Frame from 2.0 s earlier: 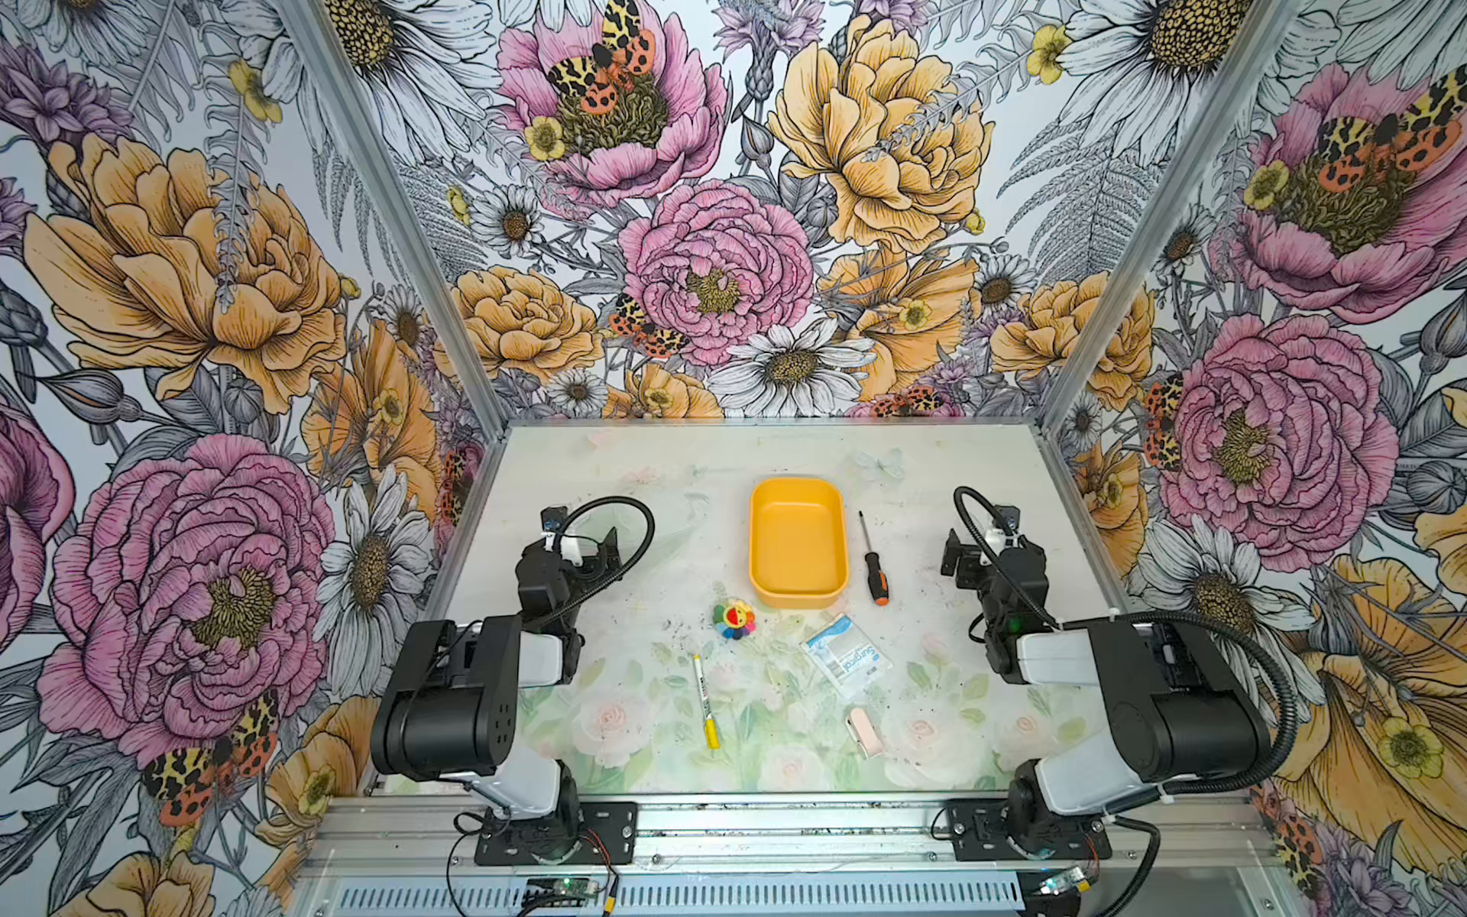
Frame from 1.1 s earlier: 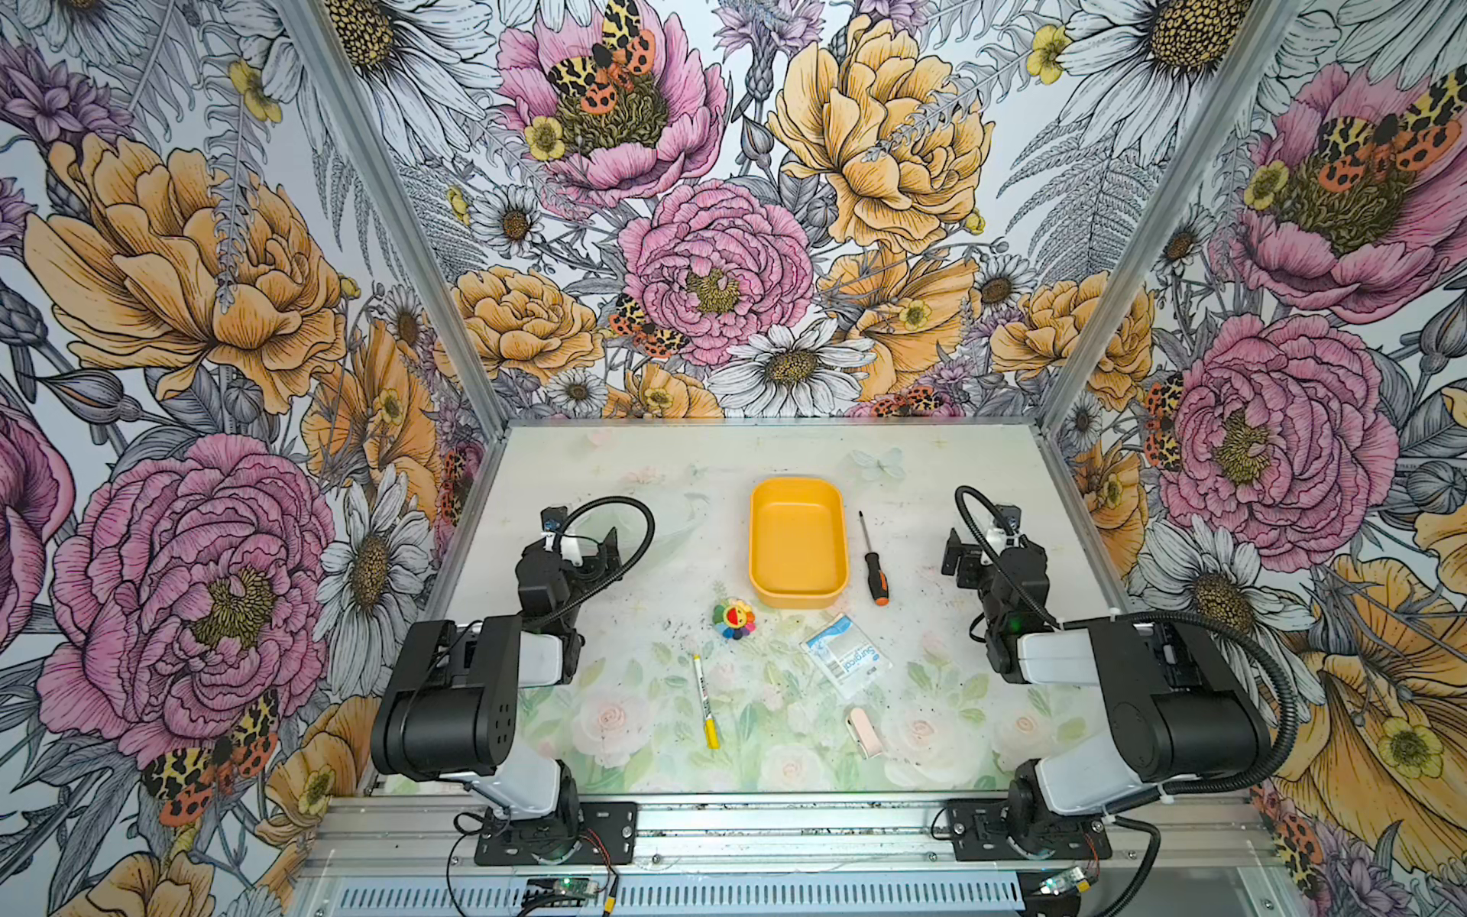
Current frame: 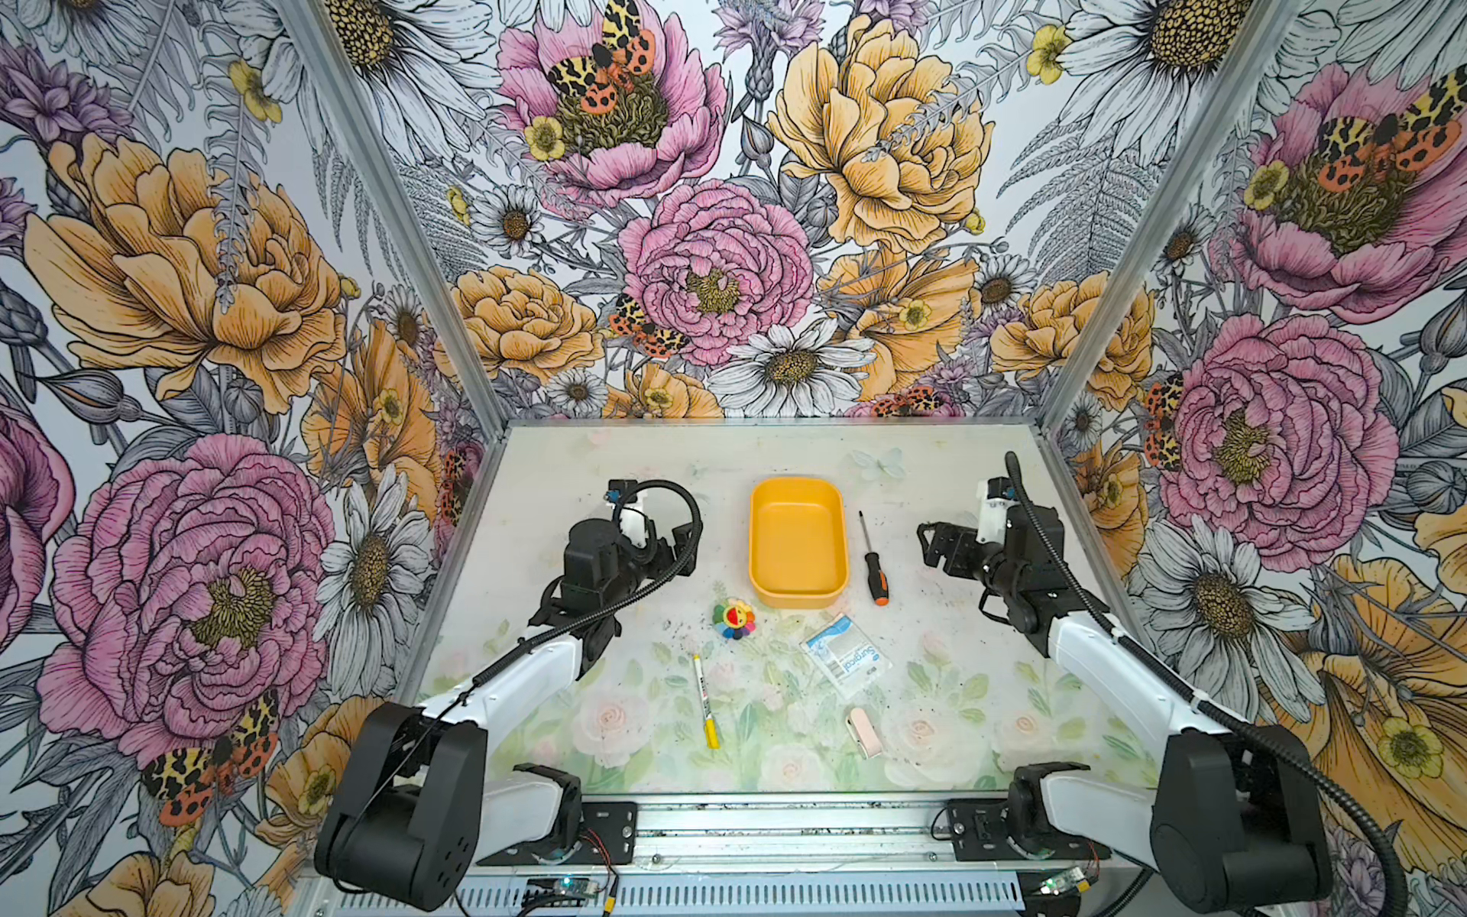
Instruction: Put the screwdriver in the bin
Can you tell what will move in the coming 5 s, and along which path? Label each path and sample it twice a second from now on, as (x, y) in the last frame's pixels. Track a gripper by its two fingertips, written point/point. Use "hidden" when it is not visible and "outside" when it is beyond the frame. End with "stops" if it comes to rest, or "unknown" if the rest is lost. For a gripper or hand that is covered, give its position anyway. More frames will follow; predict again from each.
black and orange screwdriver: (873, 562) (873, 562) (873, 562) (872, 562) (872, 562) (893, 509) (912, 436) hidden hidden hidden hidden
left gripper: (651, 518)/(699, 525) (667, 525)/(713, 532) (669, 532)/(717, 539) (671, 535)/(719, 542) stops
right gripper: (919, 530)/(960, 518) (867, 559)/(901, 552) (864, 566)/(896, 562) (866, 572)/(891, 567) (868, 575)/(886, 571) (883, 522)/(900, 518) (869, 470)/(887, 466) (808, 521)/(824, 519) (795, 552)/(811, 550) (795, 563)/(811, 563) (795, 567)/(811, 567)

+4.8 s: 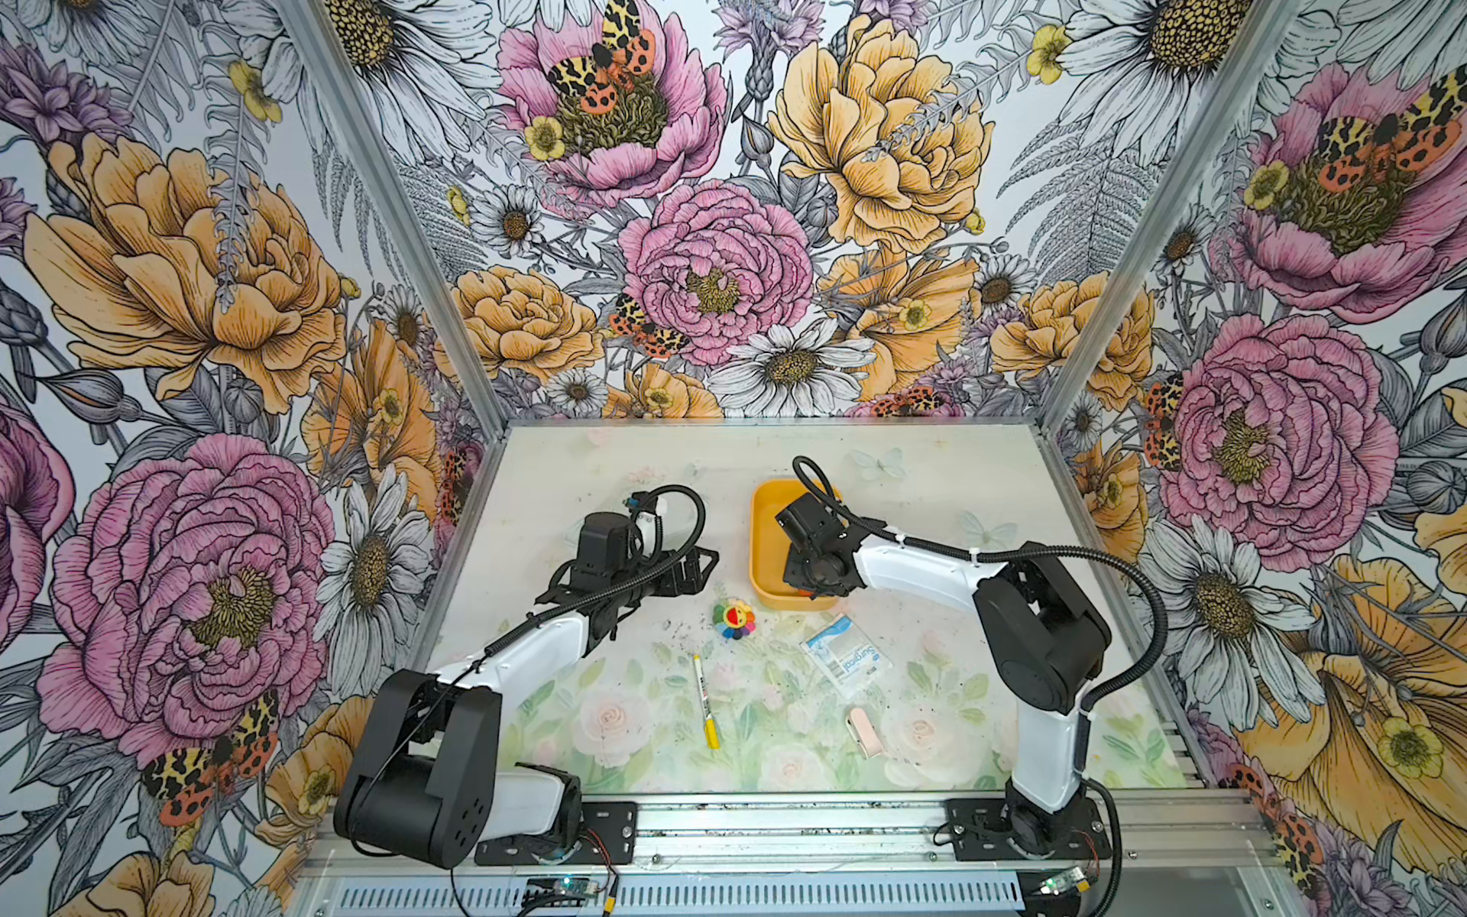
left gripper: (672, 546)/(720, 552) (672, 547)/(720, 554) (672, 548)/(720, 555) (672, 549)/(720, 556) (672, 550)/(720, 557) (669, 545)/(717, 551) (638, 526)/(686, 530) (578, 526)/(628, 525) (560, 531)/(611, 529) stops
right gripper: (795, 566)/(811, 566) (795, 568)/(811, 568) (794, 567)/(813, 569) (789, 565)/(819, 569) (786, 562)/(824, 567) (803, 528)/(842, 528) (884, 516)/(926, 514) (939, 539)/(986, 538) (962, 537)/(1010, 537) (971, 531)/(1019, 531) (965, 526)/(1014, 526)

